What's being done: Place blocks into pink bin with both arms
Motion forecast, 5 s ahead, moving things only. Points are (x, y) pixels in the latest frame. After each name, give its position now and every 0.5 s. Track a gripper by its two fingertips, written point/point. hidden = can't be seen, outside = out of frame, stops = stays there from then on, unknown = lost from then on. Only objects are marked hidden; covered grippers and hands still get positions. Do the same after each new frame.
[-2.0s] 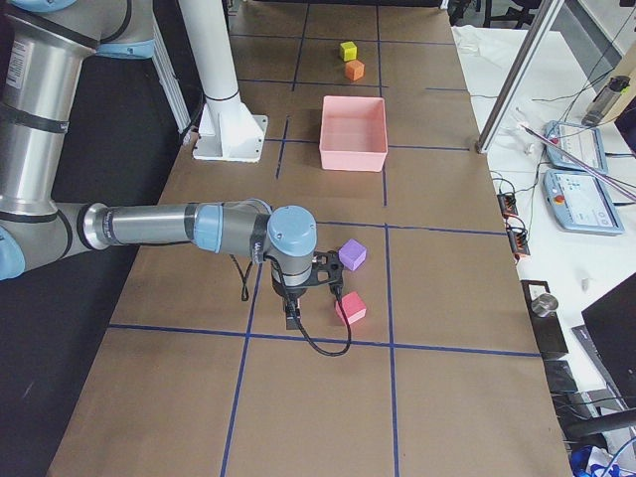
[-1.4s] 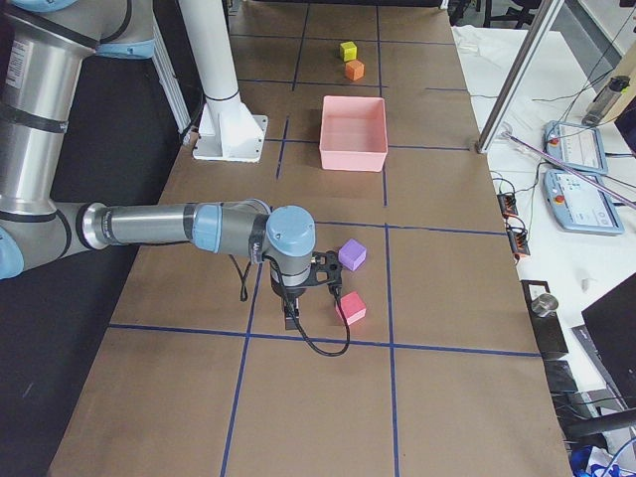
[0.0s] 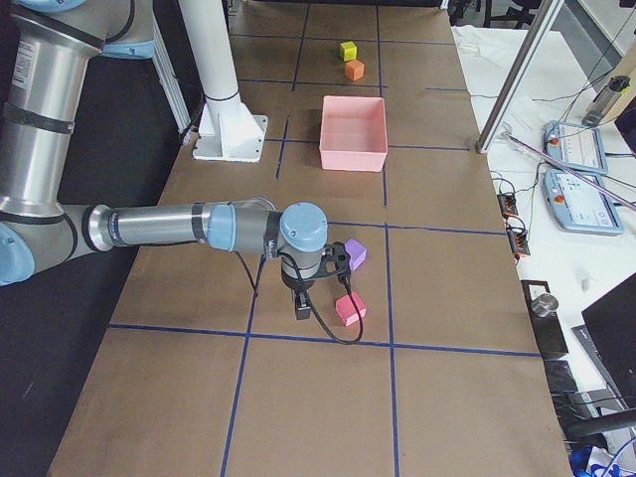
red block: (351, 308) (351, 308) (350, 308) (349, 309) (348, 309) (347, 308) (346, 257) (346, 173) (341, 137) (345, 135) (352, 137)
robot's left gripper: outside outside outside outside outside outside outside outside (347, 11)/(344, 16) (351, 19)/(349, 25) (348, 28)/(349, 37)
robot's right gripper: (298, 278)/(305, 311) (322, 287)/(337, 316) (331, 289)/(349, 314) (342, 290)/(361, 314) (343, 292)/(360, 316) (342, 296)/(352, 312) (349, 237)/(359, 252) (344, 166)/(348, 182) (339, 126)/(339, 139) (343, 120)/(341, 132) (348, 122)/(345, 136)

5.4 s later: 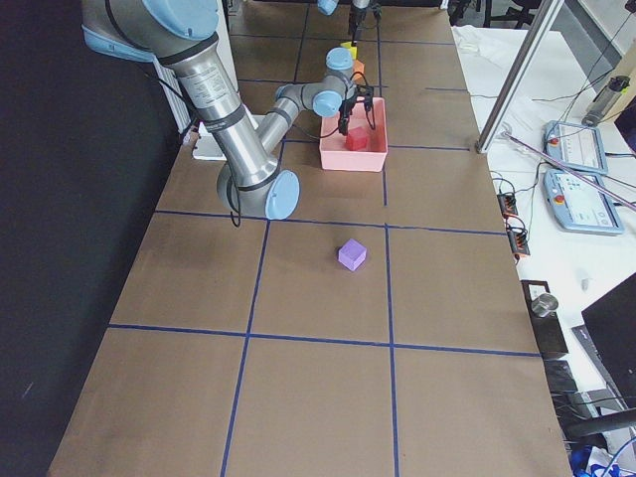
yellow block: (348, 51) (348, 51) (348, 51) (348, 49) (348, 44) (349, 39) (351, 72) (353, 108) (354, 125) stops
robot's left gripper: (348, 36)/(351, 47) (346, 39)/(350, 51) (345, 41)/(350, 53) (345, 47)/(348, 57) (347, 43)/(348, 48) (344, 45)/(346, 50) (336, 83)/(340, 87) (347, 109)/(351, 114) (346, 104)/(353, 112) stops
robot's right gripper: (349, 116)/(345, 135) (347, 117)/(343, 136) (346, 117)/(342, 136) (345, 109)/(342, 130) (351, 118)/(346, 141) (363, 151)/(358, 174) (370, 194)/(370, 218) (367, 225)/(367, 250) (369, 241)/(373, 268) (366, 242)/(360, 267) (357, 238)/(346, 261)

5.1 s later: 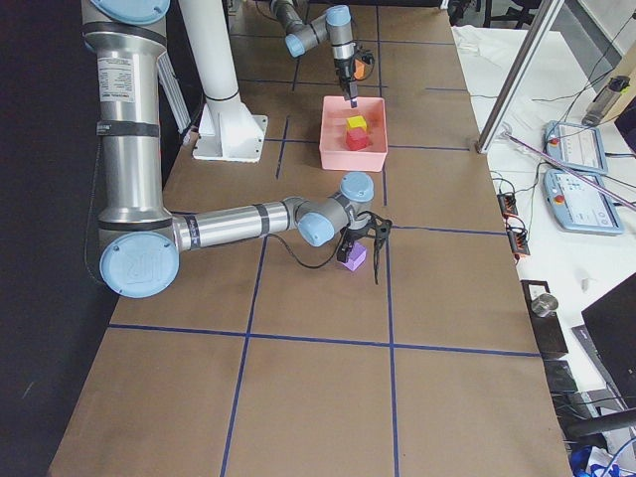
purple block: (352, 254) (352, 254) (352, 254) (352, 254) (346, 209) (340, 162) (337, 129) (339, 137) (342, 145) stops
robot's left gripper: (347, 102)/(354, 108) (346, 98)/(353, 104) (345, 95)/(352, 101) (340, 84)/(345, 89) (334, 70)/(334, 79) (340, 55)/(338, 65) (346, 45)/(344, 53) (351, 49)/(351, 59) (349, 55)/(357, 65) (346, 62)/(357, 71) (346, 63)/(357, 73)
robot's right gripper: (356, 237)/(345, 260) (354, 240)/(343, 262) (359, 244)/(348, 265) (357, 247)/(350, 262) (362, 199)/(356, 213) (349, 134)/(343, 147) (339, 121)/(333, 133) (339, 127)/(334, 138) (342, 121)/(335, 138) stops

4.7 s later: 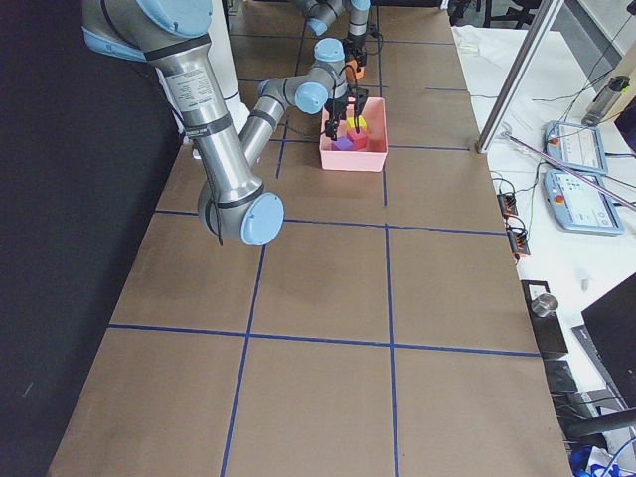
orange block: (354, 70) (354, 72) (354, 73) (355, 75) hidden hidden hidden hidden (338, 131) stops
robot's left gripper: (346, 63)/(357, 72) (347, 65)/(358, 75) (352, 67)/(359, 73) (351, 73)/(357, 76) (336, 91)/(341, 95) (335, 86)/(344, 91) (341, 67)/(348, 71) (342, 42)/(341, 50) (349, 10)/(343, 20) outside outside
robot's right gripper: (343, 121)/(334, 140) (344, 123)/(335, 142) (347, 124)/(338, 145) (347, 139)/(341, 161) (348, 144)/(342, 167) (347, 151)/(341, 174) (346, 180)/(345, 205) (345, 221)/(346, 250) (337, 263)/(343, 295) (325, 286)/(332, 320) (319, 291)/(325, 326)

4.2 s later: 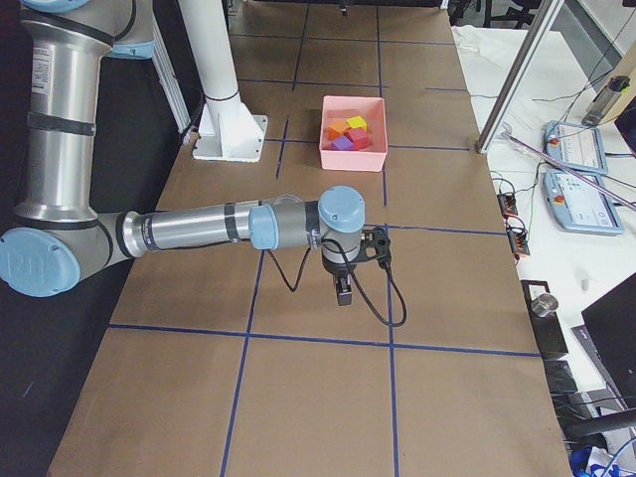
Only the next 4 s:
robot's left gripper: outside/(344, 7) outside outside outside outside outside outside stops
robot's right gripper: (332, 276)/(339, 310) (321, 289)/(327, 324) (316, 294)/(322, 329) (310, 302)/(314, 337) (314, 297)/(319, 332) (326, 284)/(334, 317) (327, 279)/(336, 312) stops

